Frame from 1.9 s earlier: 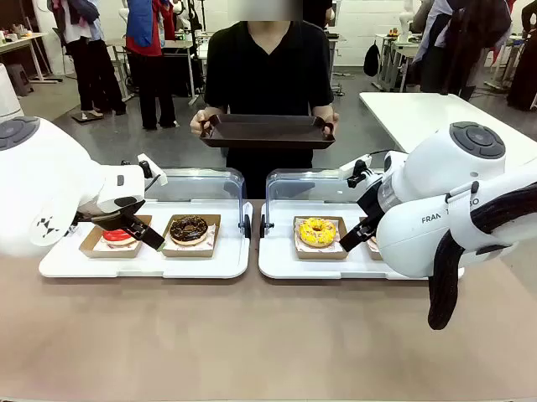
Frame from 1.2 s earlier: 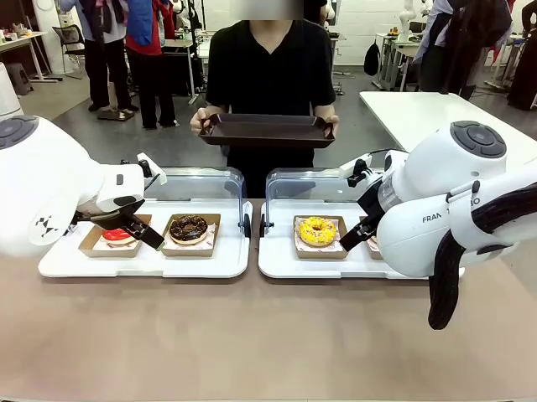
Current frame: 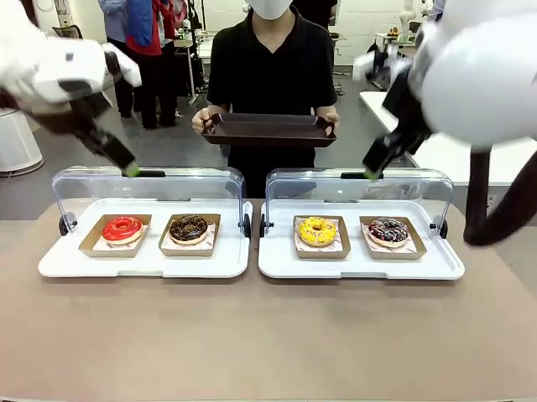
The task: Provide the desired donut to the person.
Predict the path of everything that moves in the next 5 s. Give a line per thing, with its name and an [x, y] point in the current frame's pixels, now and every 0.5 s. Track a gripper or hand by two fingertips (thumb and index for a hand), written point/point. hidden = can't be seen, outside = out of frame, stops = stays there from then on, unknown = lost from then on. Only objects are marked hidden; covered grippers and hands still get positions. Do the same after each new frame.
left gripper: [133, 176]/[137, 172] [129, 140]/[134, 136] [111, 129]/[115, 125] [89, 125]/[91, 120] [37, 124]/[40, 118] outside outside outside outside outside outside
right gripper: [372, 178]/[368, 173] [382, 145]/[377, 141] [421, 137]/[417, 132] [467, 136]/[463, 130] [513, 136]/[510, 130] outside outside outside outside outside outside
hand on the left: [207, 116]/[205, 126] [207, 114]/[204, 126] [207, 115]/[203, 126] [206, 116]/[202, 126] [205, 116]/[202, 126] [204, 114]/[201, 125] [200, 103]/[196, 116] [193, 85]/[187, 102] [188, 76]/[181, 95] [192, 106]/[186, 123] [197, 129]/[192, 158]

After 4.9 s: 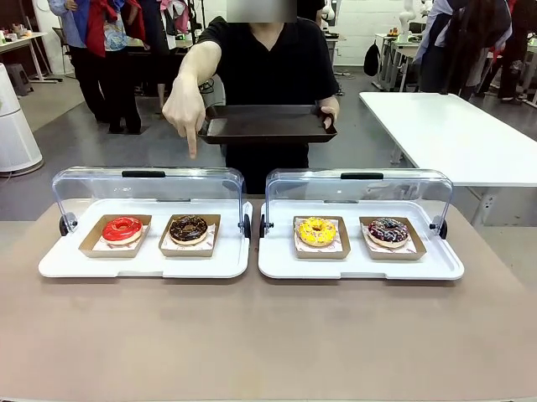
left gripper: outside outside outside [86, 238]/[107, 205] [96, 243]/[115, 210] [112, 250]/[130, 219] [128, 258]/[145, 227] [140, 259]/[156, 230] [149, 262]/[164, 235] [154, 265]/[167, 240] [157, 267]/[168, 245]
hand on the left: [199, 129]/[193, 158] [191, 130]/[186, 159] [190, 132]/[186, 161] [189, 134]/[186, 163] [190, 134]/[187, 163] [193, 134]/[189, 162] [196, 133]/[190, 161] [194, 136]/[189, 164] stops

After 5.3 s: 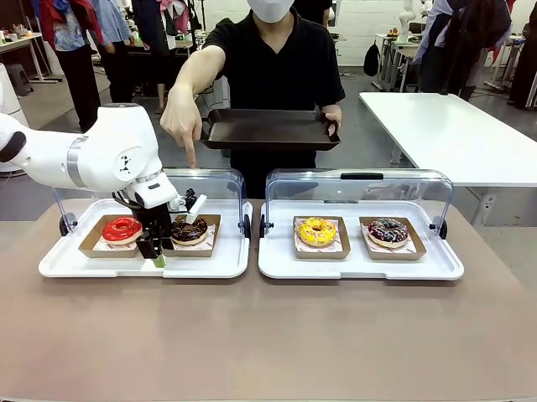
chocolate donut in a brown paper box: [190, 234] [186, 236] [182, 238] [179, 232] [178, 194] [177, 157] [179, 156] [180, 156] [180, 156] [188, 146] [202, 131]
dark serving tray with handles: [269, 130] [269, 130] [269, 130] [270, 130] [271, 133] [272, 135] [265, 139] [260, 145] stops
left gripper: [160, 266]/[169, 249] [154, 261]/[161, 248] [148, 255]/[154, 246] [143, 243]/[147, 238] [142, 207]/[146, 202] [140, 171]/[144, 166] [141, 170]/[146, 165] [142, 169]/[146, 164] [142, 169]/[146, 164] [153, 159]/[157, 154] [171, 142]/[174, 138]
hand on the left: [196, 139]/[193, 168] [197, 136]/[193, 162] [198, 133]/[194, 157] [200, 129]/[195, 150] [204, 123]/[199, 139] [209, 116]/[204, 128] [195, 120]/[190, 132] [186, 124]/[180, 134] stops
hand on the right: [328, 116]/[331, 131] [328, 116]/[331, 131] [328, 116]/[331, 131] [328, 117]/[332, 132] [329, 118]/[333, 134] [331, 120]/[335, 136] [331, 120]/[335, 139] [332, 125]/[337, 145] [337, 129]/[342, 149] stops

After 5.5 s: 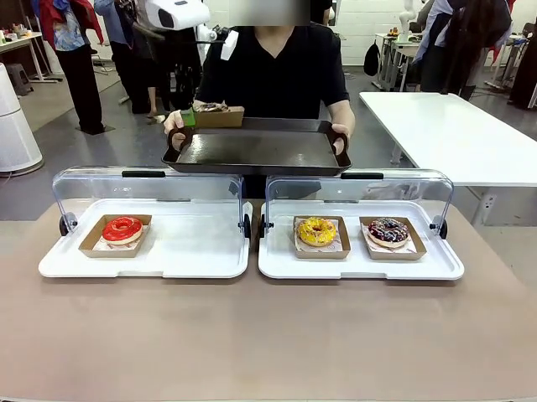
chocolate donut in a brown paper box: [216, 116] [211, 130] [208, 142] [207, 145] [206, 147] [202, 148] [204, 141] [217, 137] [226, 136] stops
dark serving tray with handles: [257, 147] [257, 147] [257, 147] [257, 147] [255, 148] [252, 148] [253, 144] [262, 140] stops
left gripper: [190, 126]/[192, 122] [185, 136]/[188, 132] [181, 144]/[186, 139] [178, 145]/[188, 133] [171, 143]/[185, 126] [127, 151]/[148, 129] [35, 200]/[64, 168] [33, 212]/[60, 180] [37, 214]/[61, 183] [27, 189]/[49, 162] [0, 164]/[24, 142]
hand on the left: [180, 124]/[176, 138] [180, 124]/[175, 138] [180, 125]/[175, 138] [180, 124]/[174, 138] [178, 125]/[172, 139] [177, 127]/[170, 140] [179, 124]/[173, 137] [193, 121]/[189, 134] [202, 122]/[199, 134] stops
hand on the right: [333, 127]/[338, 147] [333, 128]/[338, 148] [332, 128]/[337, 148] [333, 127]/[337, 148] [331, 128]/[336, 148] [328, 127]/[332, 147] [326, 124]/[331, 143] [326, 123]/[331, 140] [325, 124]/[329, 139] [322, 126]/[327, 141] [320, 126]/[325, 140]

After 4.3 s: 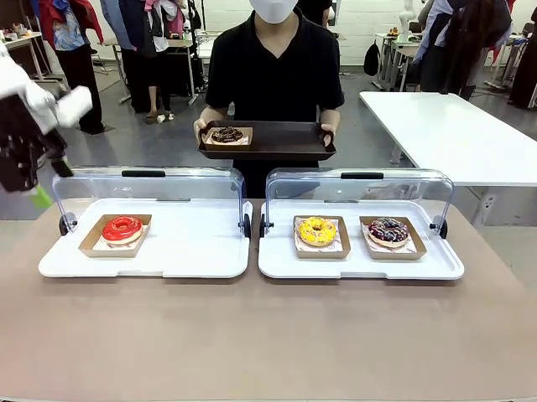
chocolate donut in a brown paper box: [228, 138] [227, 138] [224, 136] [222, 136] [222, 134] [220, 132] [220, 132] [217, 133] [213, 133] [214, 133] [219, 133]
dark serving tray with handles: [267, 141] [265, 141] [262, 139] [261, 138] [261, 134] [260, 132] [257, 132] [253, 132] [250, 132] [251, 133] [256, 134]
left gripper: [44, 206]/[66, 176] [0, 164]/[24, 142] outside outside outside outside outside outside outside outside outside
right gripper: outside outside outside outside outside outside outside outside outside [435, 167]/[430, 160] [398, 219]/[394, 213]
hand on the left: [204, 125]/[201, 137] [204, 125]/[201, 137] [202, 124]/[198, 135] [202, 125]/[198, 135] [202, 124]/[198, 134] [200, 122]/[198, 132] [198, 122]/[197, 132] [195, 123]/[194, 132] [191, 124]/[190, 133] [192, 124]/[191, 133] [197, 122]/[196, 133]
hand on the right: [323, 126]/[327, 141] [321, 126]/[326, 141] [319, 126]/[323, 140] [321, 124]/[323, 140] [330, 113]/[328, 132] [325, 81]/[327, 98] [310, 122]/[311, 148] [312, 133]/[314, 161] [306, 133]/[310, 162] [306, 132]/[311, 159] [312, 132]/[315, 160]

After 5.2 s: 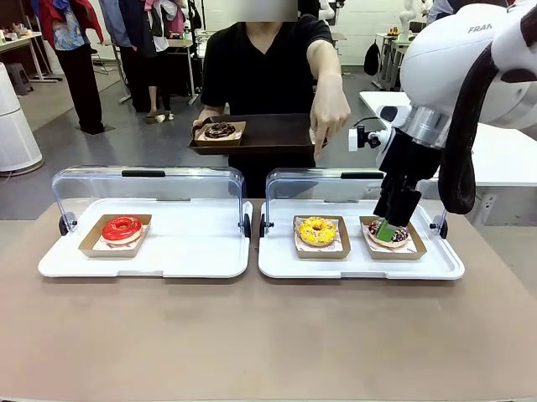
right gripper: [383, 240]/[379, 234] [383, 239]/[380, 233] [383, 240]/[378, 232] [354, 268]/[344, 238] [345, 275]/[331, 245] [348, 273]/[333, 245] [348, 270]/[332, 243] [348, 265]/[335, 236] [352, 269]/[340, 241] [348, 267]/[339, 242] [346, 267]/[339, 246]

